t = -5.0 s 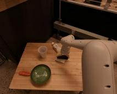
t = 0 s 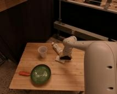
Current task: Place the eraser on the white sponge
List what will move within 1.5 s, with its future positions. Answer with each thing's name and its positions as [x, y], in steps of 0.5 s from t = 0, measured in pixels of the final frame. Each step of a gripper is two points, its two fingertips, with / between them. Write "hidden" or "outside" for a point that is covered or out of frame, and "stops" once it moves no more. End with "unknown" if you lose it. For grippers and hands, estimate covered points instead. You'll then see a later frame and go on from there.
black eraser: [65, 58] [64, 58] [63, 58] [63, 59]
robot's right gripper: [64, 58]/[66, 58] [61, 58]/[67, 58] [57, 58]/[68, 58] [55, 58]/[66, 57]

